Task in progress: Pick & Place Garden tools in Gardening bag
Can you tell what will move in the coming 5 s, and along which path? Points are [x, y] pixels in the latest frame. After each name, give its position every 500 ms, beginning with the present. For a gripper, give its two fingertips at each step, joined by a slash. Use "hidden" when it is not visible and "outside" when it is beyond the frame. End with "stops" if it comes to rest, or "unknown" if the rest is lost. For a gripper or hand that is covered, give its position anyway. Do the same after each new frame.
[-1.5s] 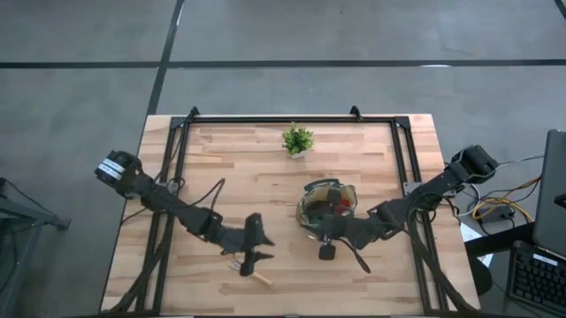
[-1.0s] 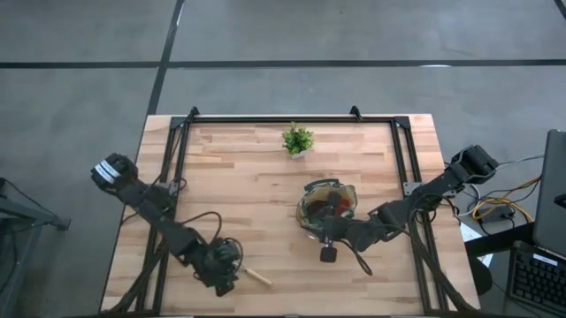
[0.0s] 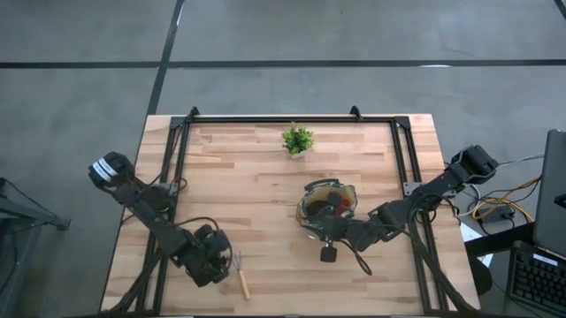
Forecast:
wooden-handled hand rake: [242, 276] [242, 275] [241, 274] [245, 269] [256, 256] [268, 234] [283, 211] [293, 204] [298, 204] [302, 214] [303, 216]
robot's left gripper: [226, 252]/[230, 261] [230, 252]/[233, 261] [231, 252]/[234, 259] [234, 254]/[234, 255] [245, 241]/[245, 241] [258, 215]/[258, 215] [269, 189]/[269, 190] [279, 183]/[279, 183] [286, 186]/[286, 186] [294, 199]/[294, 200] [296, 202]/[297, 206]
robot's right gripper: [302, 224]/[303, 220] [302, 225]/[303, 219] [303, 224]/[303, 220] [302, 225]/[303, 219] [300, 230]/[301, 226] [299, 238]/[299, 233] [300, 239]/[300, 235] [304, 243]/[304, 239] stops

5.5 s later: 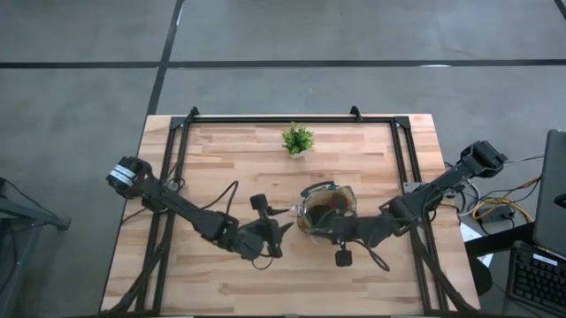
robot's left gripper: [288, 208]/[292, 220] [296, 230]/[296, 230] [282, 216]/[282, 216] [255, 203]/[255, 203] [237, 197]/[237, 197] [226, 194]/[226, 194] [219, 191]/[219, 192] stops
robot's right gripper: [311, 233]/[311, 230] [323, 225]/[323, 225] [340, 214]/[340, 214] [346, 202]/[346, 202] [354, 203]/[354, 203] stops

